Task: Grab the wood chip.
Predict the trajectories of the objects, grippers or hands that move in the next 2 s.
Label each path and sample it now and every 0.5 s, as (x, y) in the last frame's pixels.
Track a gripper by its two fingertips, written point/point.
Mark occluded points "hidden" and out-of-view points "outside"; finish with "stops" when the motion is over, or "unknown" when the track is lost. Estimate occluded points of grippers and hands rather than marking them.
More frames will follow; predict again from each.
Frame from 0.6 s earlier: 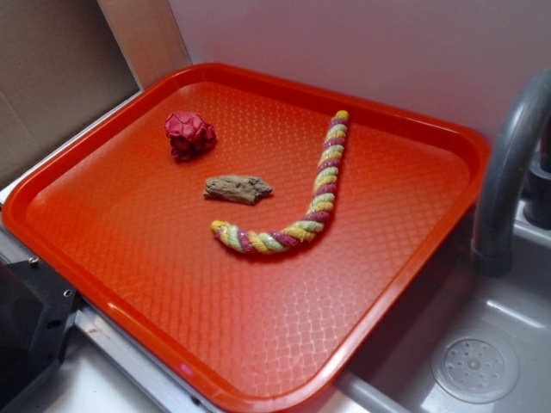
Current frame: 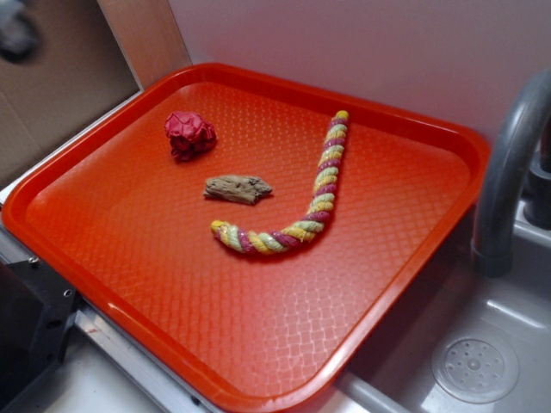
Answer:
brown wood chip: (238, 189) (238, 190) (238, 190) (246, 197) (250, 201)
multicolored twisted rope: (302, 200) (302, 200) (302, 200) (313, 205) (322, 208)
black robot gripper: (22, 59)/(12, 12) (152, 161)/(153, 105) (195, 226)/(206, 169) (216, 240)/(230, 179) (226, 242)/(243, 189)

